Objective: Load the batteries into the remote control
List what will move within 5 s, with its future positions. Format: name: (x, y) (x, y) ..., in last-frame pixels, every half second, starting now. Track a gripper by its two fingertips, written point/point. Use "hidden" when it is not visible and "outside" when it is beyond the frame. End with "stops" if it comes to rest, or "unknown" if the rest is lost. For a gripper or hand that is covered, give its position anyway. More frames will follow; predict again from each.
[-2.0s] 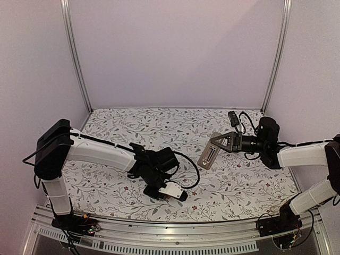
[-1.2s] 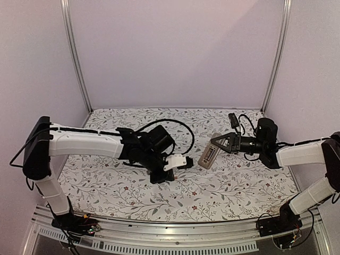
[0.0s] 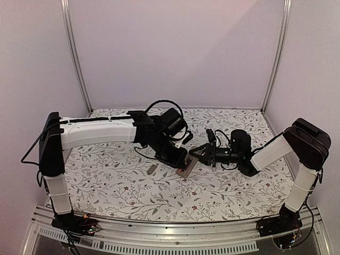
white remote control: (189, 163) (188, 162) (187, 163) (186, 164) (186, 164) (186, 163) (186, 160) (186, 158) stops
orange battery: (183, 166) (183, 165) (182, 166) (182, 166) (182, 166) (182, 165) (183, 162) (183, 160) stops
robot's left gripper: (182, 167)/(183, 167) (181, 164)/(183, 165) (181, 165)/(183, 165) (182, 164)/(184, 165) (182, 165)/(184, 166) (181, 164)/(186, 166) (176, 152)/(187, 156) (157, 151)/(171, 159) (172, 159)/(179, 164) (176, 160)/(182, 164) (178, 160)/(182, 163)
robot's right gripper: (190, 153)/(191, 155) (189, 152)/(189, 154) (188, 153)/(189, 156) (187, 155)/(188, 157) (187, 154)/(188, 157) (187, 153)/(188, 156) (188, 150)/(188, 152) (188, 147)/(188, 150) (187, 145)/(186, 147) stops

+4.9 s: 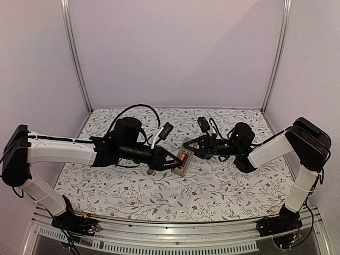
white remote control: (184, 157) (184, 156) (186, 156) (188, 154) (195, 153) (196, 153) (198, 153) (198, 153) (199, 153) (194, 156) (192, 156)
orange battery: (182, 158) (182, 157) (184, 157) (186, 156) (192, 155) (193, 155) (195, 156) (195, 156) (195, 155) (190, 158) hidden
grey battery cover: (152, 169) (152, 169) (152, 169) (152, 169) (152, 169) (152, 169) (152, 169) (152, 169) (159, 159) (179, 154) (186, 159)
robot's left gripper: (178, 160)/(182, 163) (179, 160)/(181, 161) (181, 156)/(187, 158) (181, 156)/(188, 158) (149, 154)/(161, 158) (143, 169)/(153, 174) (145, 169)/(152, 173) (147, 170)/(151, 173) (152, 164)/(155, 167) (174, 156)/(178, 159) (179, 163)/(183, 166)
robot's right gripper: (184, 146)/(183, 148) (184, 145)/(184, 147) (186, 145)/(186, 146) (187, 145)/(188, 146) (198, 142)/(199, 144) (199, 142)/(200, 144) (200, 143)/(200, 144) (199, 144)/(200, 145) (200, 143)/(201, 145) (195, 147)/(197, 149) (194, 146)/(195, 148)

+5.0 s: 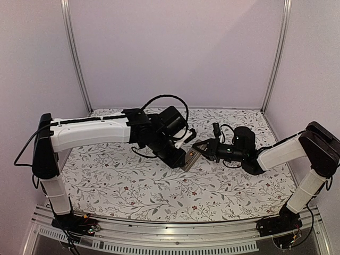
white remote control: (192, 156) (191, 157) (190, 158) (189, 160) (189, 159) (189, 159) (190, 160) (190, 159) (189, 159) (188, 160) (184, 161)
robot's left gripper: (179, 163)/(183, 166) (179, 163)/(183, 166) (179, 162)/(182, 165) (178, 163)/(182, 166) (179, 164)/(183, 167) (180, 163)/(184, 166) (178, 163)/(185, 169) (176, 161)/(187, 170) (175, 157)/(192, 170) (168, 152)/(178, 164) (169, 160)/(170, 173)
robot's right gripper: (193, 146)/(195, 148) (192, 147)/(193, 149) (190, 149)/(191, 152) (190, 150)/(191, 153) (190, 150)/(191, 152) (190, 150)/(191, 152) (190, 150)/(191, 152) (191, 149)/(192, 152) (192, 148)/(193, 151) (191, 150)/(191, 152) (184, 150)/(184, 153)

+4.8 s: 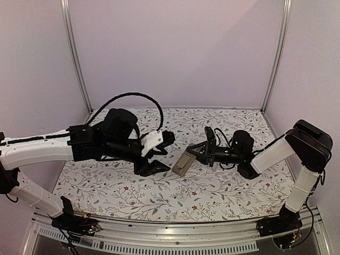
white remote control: (185, 160) (181, 161) (179, 163) (178, 164) (178, 165) (179, 163) (182, 162) (181, 157) (181, 159) (181, 160) (184, 157)
robot's left gripper: (167, 155)/(169, 170) (172, 168)/(171, 177) (174, 170)/(173, 177) (174, 171)/(173, 175) (175, 175)/(174, 176) (175, 174)/(174, 179) (162, 142)/(169, 157) (170, 154)/(175, 166) (172, 155)/(176, 168) (174, 159)/(177, 172) (171, 159)/(175, 177)
robot's right gripper: (188, 150)/(188, 152) (181, 151)/(181, 154) (179, 152)/(179, 155) (178, 153)/(178, 156) (177, 154)/(178, 156) (179, 153)/(179, 155) (180, 152)/(181, 153) (179, 147)/(180, 148) (179, 148)/(180, 150) (178, 150)/(180, 151) (180, 148)/(182, 149)

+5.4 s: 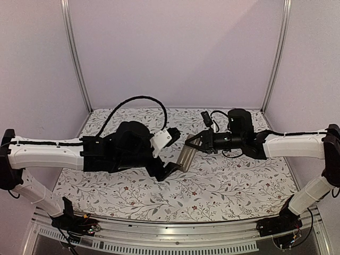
white remote control: (188, 153) (189, 150) (189, 149) (191, 145) (193, 136) (193, 135) (190, 135) (189, 143) (190, 160) (191, 169) (191, 170)
grey battery cover: (186, 156) (187, 153) (188, 152) (188, 147) (190, 138) (189, 137) (188, 137) hidden hidden hidden hidden
robot's left gripper: (165, 146)/(180, 166) (178, 149)/(193, 161) (181, 150)/(192, 157) (182, 148)/(190, 155) (191, 140)/(193, 149) (191, 140)/(193, 148) (185, 135)/(189, 147) (143, 118)/(158, 122) (127, 131)/(145, 131) (128, 134)/(145, 134) (128, 134)/(144, 133)
robot's right gripper: (186, 143)/(188, 144) (187, 138)/(189, 139) (187, 136)/(190, 138) (191, 127)/(197, 129) (202, 121)/(197, 116) (197, 123)/(191, 120) (193, 123)/(190, 121) (182, 127)/(189, 127) (177, 155)/(185, 149) (180, 167)/(187, 161) (180, 169)/(186, 162)

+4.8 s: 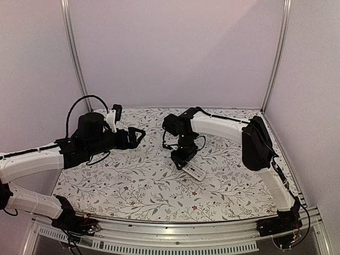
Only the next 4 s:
white remote control: (191, 169) (190, 170) (190, 171) (190, 171) (189, 171) (185, 173) (179, 173) stops
robot's left gripper: (128, 133)/(144, 133) (128, 134)/(144, 134) (128, 134)/(145, 134) (130, 136)/(147, 136) (130, 135)/(147, 135) (130, 134)/(147, 134) (130, 134)/(147, 134) (133, 131)/(151, 131) (139, 130)/(159, 132)
robot's right gripper: (180, 169)/(186, 162) (178, 170)/(186, 162) (177, 170)/(187, 162) (199, 156)/(210, 147) (205, 166)/(215, 156) (196, 177)/(206, 167) (187, 181)/(198, 171) (187, 171)/(200, 162) (214, 138)/(230, 134)

